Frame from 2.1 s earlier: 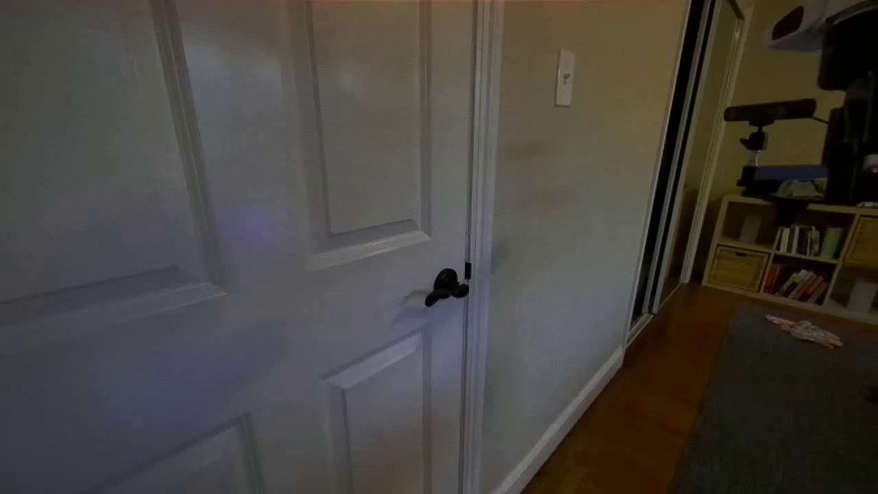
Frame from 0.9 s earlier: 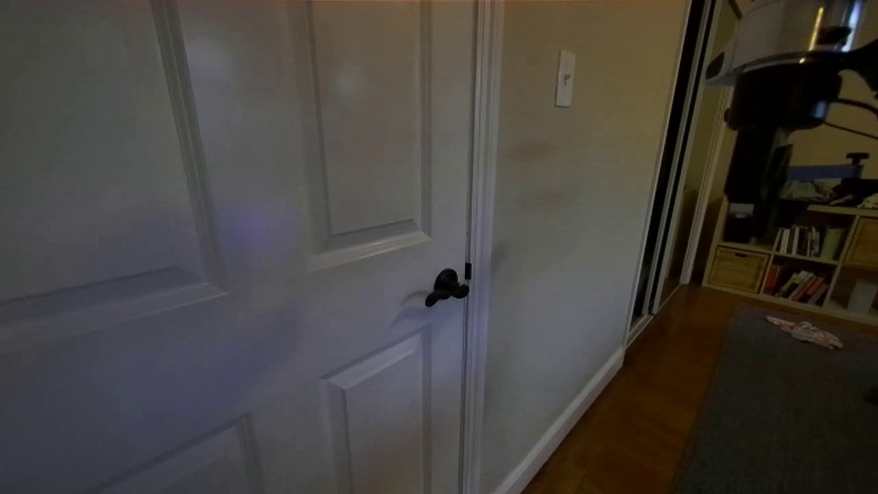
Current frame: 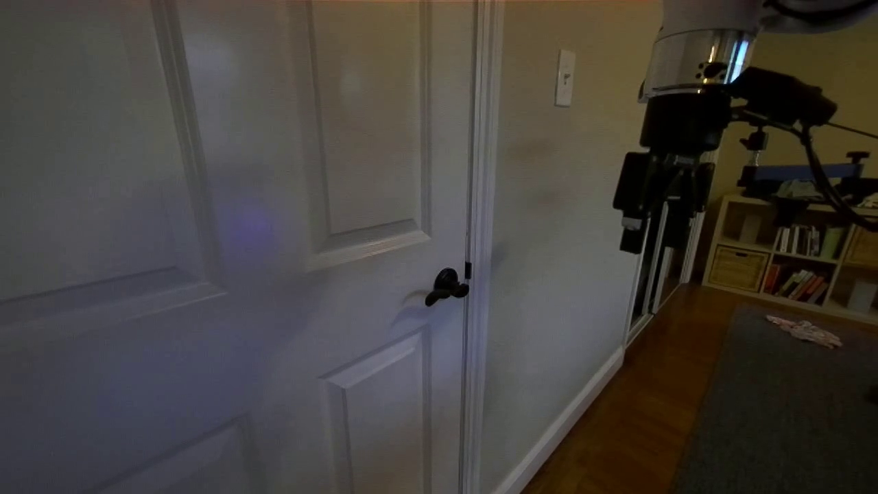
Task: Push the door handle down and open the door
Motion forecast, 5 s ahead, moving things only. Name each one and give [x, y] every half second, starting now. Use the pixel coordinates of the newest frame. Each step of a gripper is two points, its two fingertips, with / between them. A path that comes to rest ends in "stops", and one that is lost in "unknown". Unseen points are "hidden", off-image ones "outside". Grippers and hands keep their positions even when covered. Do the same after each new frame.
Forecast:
gripper: [668, 247]/[629, 251] [618, 266]/[568, 260] [559, 277]/[509, 265] [539, 277]/[489, 262] [529, 290]/[479, 272] [493, 304]/[447, 279] [471, 317]/[433, 286] [453, 308]/[426, 277] [444, 299]/[433, 285] [442, 304]/[435, 296] [444, 313]/[437, 306]

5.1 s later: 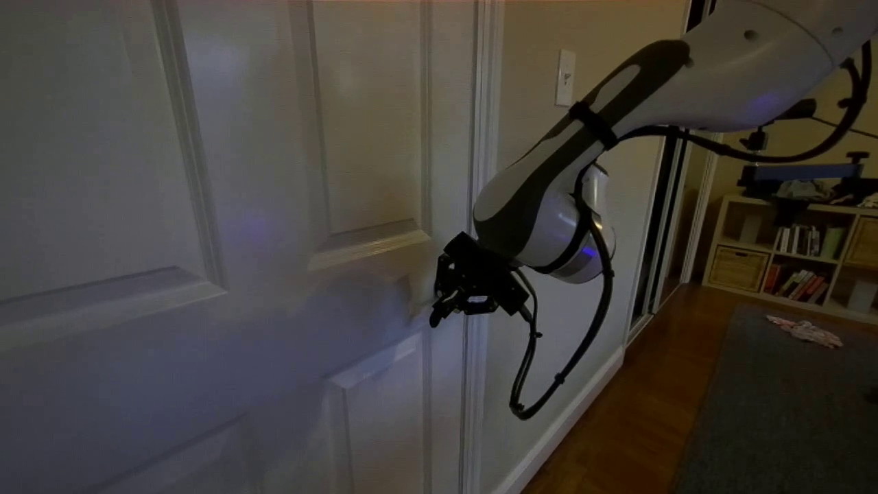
gripper: [445, 314]/[438, 307] [447, 317]/[439, 311] [447, 319]/[440, 312] [448, 319]/[440, 312] [447, 318]/[440, 312] [467, 338]/[459, 332] [529, 388]/[527, 388] [516, 338]/[508, 332] [490, 293]/[465, 270] [469, 302]/[435, 268] [450, 315]/[427, 292]

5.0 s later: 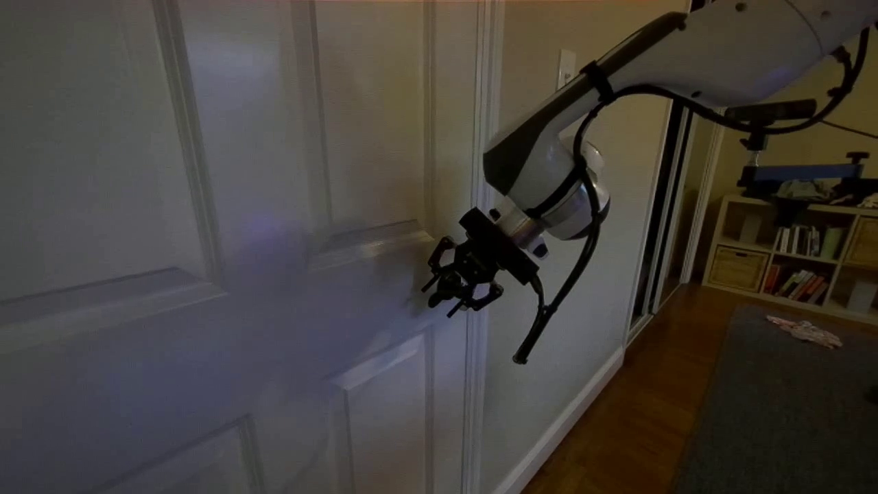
white panelled door: [237, 244] [238, 244] [241, 244] [248, 244] [254, 244] [260, 244] stops
black lever door handle: [450, 288] [450, 288] [456, 294] [468, 299] [481, 304] [493, 309] stops
gripper: [450, 315]/[427, 292] [436, 309]/[428, 302] [436, 318]/[432, 314] [454, 348]/[450, 344] [457, 351]/[448, 344] [474, 368]/[437, 337] [569, 348]/[510, 308] [659, 319]/[593, 295] [631, 291]/[580, 267] [578, 272]/[538, 248] [543, 259]/[512, 231]

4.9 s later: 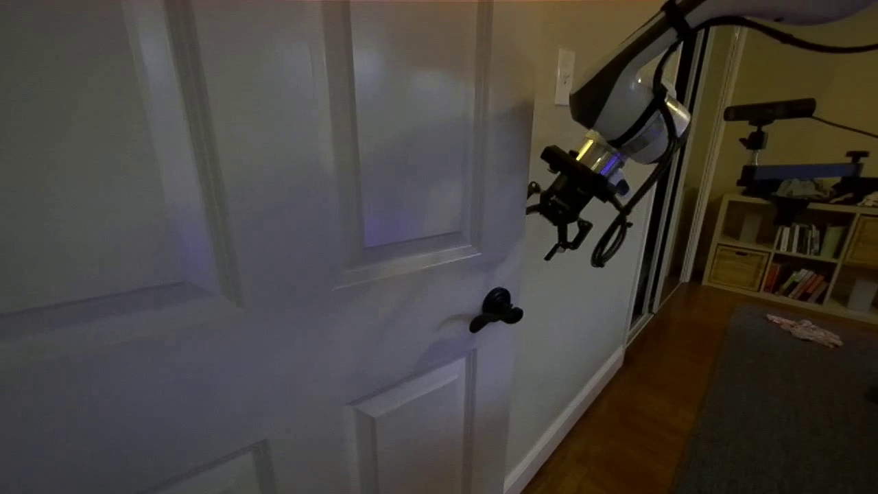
white panelled door: [262, 244] [262, 244] [266, 244] [280, 244] [296, 243] [312, 243] [316, 242] stops
black lever door handle: [495, 310] [495, 310] [503, 313] [523, 327] [549, 345] [572, 361] [578, 366] [584, 371] stops
gripper: [547, 260]/[515, 234] [527, 260]/[500, 228] [530, 276]/[497, 241] [552, 289]/[513, 255] [594, 308]/[545, 282] [624, 299]/[573, 283] [644, 269]/[596, 263] [691, 253]/[645, 255] [699, 248]/[663, 249] [721, 262]/[697, 262] [729, 267]/[707, 268]

